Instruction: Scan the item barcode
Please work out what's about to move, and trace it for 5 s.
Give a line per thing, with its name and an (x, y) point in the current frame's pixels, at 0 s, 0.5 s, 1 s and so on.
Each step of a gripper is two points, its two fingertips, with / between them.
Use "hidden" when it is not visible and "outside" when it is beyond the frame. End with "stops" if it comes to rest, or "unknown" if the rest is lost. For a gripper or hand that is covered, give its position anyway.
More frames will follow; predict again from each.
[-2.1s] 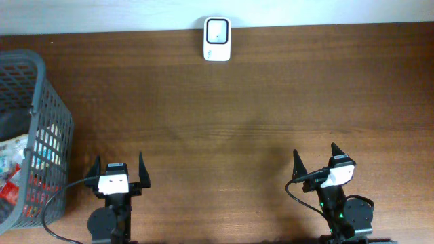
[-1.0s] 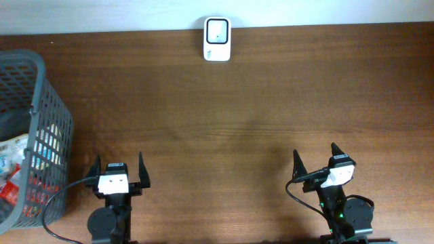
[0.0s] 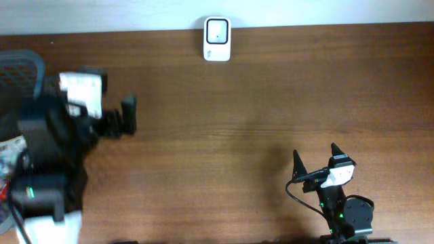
red snack packet: (23, 190) (23, 190) (23, 190) (23, 190) (23, 190) (23, 190) (23, 190) (23, 190) (20, 187) (26, 154) (115, 78)
robot's left gripper: (88, 91)/(133, 96) (67, 79)/(104, 64) outside outside/(8, 163) outside/(8, 143) outside outside/(1, 149) (7, 208)/(15, 175) (22, 212)/(31, 188) outside (123, 78)/(127, 77)

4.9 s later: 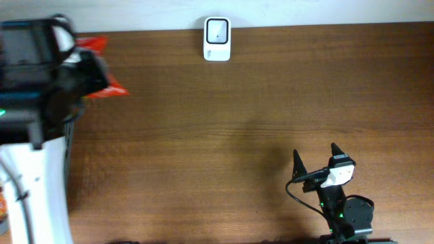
red snack packet: (97, 67) (184, 119) (205, 131) stops
pale yellow snack bag: hidden (23, 155) (23, 155) (23, 155) (23, 155) (23, 155) (23, 155) (23, 155) (23, 155) (23, 156) (19, 146)
robot's left gripper: (91, 67)/(96, 65) (184, 115)/(189, 115) (162, 93)/(191, 90) (19, 78)/(62, 55) outside outside outside outside/(5, 107) (5, 147)/(21, 115) (31, 162)/(43, 132) (30, 149)/(31, 148)

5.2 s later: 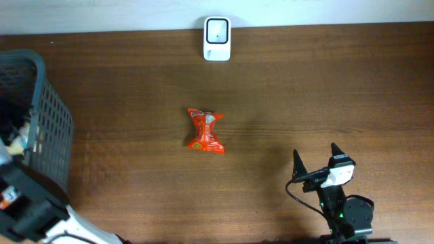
pale yellow snack bag: (16, 139) (60, 123) (170, 122) (173, 127) stops
teal tissue pack: hidden (9, 174) (9, 174) (9, 174) hidden hidden hidden (11, 169) (13, 164) (15, 161) (16, 154)
robot's left gripper: (23, 135)/(23, 135) (69, 66)/(69, 66) (176, 118)/(176, 118) (126, 52)/(162, 48) outside/(3, 50) (2, 139)/(18, 114) (12, 165)/(19, 151) outside/(1, 174) outside/(9, 158) (4, 162)/(16, 140) (19, 156)/(24, 149)

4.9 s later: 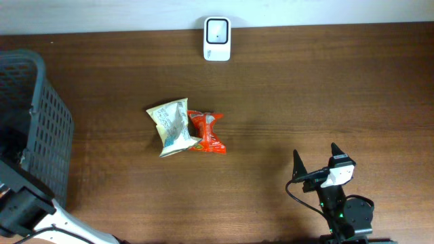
teal tissue pack: (15, 160) (68, 139) (150, 125) (135, 142) stops
orange tissue pack: (6, 201) (6, 201) (6, 201) (6, 201) (6, 201) hidden hidden hidden (232, 115) (234, 122) (235, 127)
robot's left gripper: (16, 158)/(24, 147) outside (150, 127)/(165, 124) (33, 91)/(71, 64) outside outside/(6, 187) (7, 199)/(7, 198) (93, 58)/(95, 57) (231, 111)/(233, 111) (196, 82)/(222, 88) outside/(38, 61)

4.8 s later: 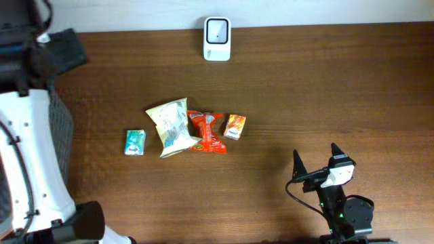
robot's left gripper: (31, 66)/(74, 48) outside outside/(3, 79) stops
robot's right gripper: (296, 151)/(330, 144) (296, 151)/(330, 144) (296, 151)/(330, 144) (296, 151)/(330, 144) (296, 149)/(331, 142) (287, 141)/(319, 132) (257, 123)/(280, 119) (253, 118)/(278, 113) (211, 101)/(234, 95) (242, 114)/(258, 118) (237, 128)/(247, 131)

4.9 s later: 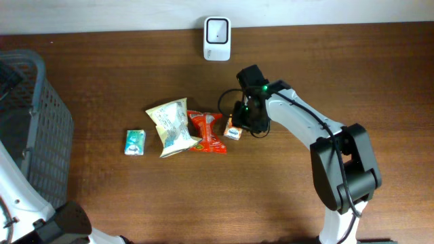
red snack packet: (206, 132) (206, 132) (206, 132) (206, 132) (206, 132) (206, 132) (206, 132) (206, 132) (206, 132) (224, 127) (236, 124)
orange tissue pack: (235, 127) (240, 111) (240, 81) (230, 40) (220, 21) (257, 60) (293, 98) (316, 124) (320, 130) (321, 132) hidden
robot's right gripper: (235, 125)/(245, 128) (240, 127)/(240, 127) (245, 99)/(245, 99) (233, 9)/(234, 8) (218, 21)/(218, 21) (219, 27)/(219, 26) (308, 74)/(308, 73) (301, 108)/(325, 116) (208, 143)/(225, 146) (246, 132)/(246, 132) (232, 98)/(232, 98)

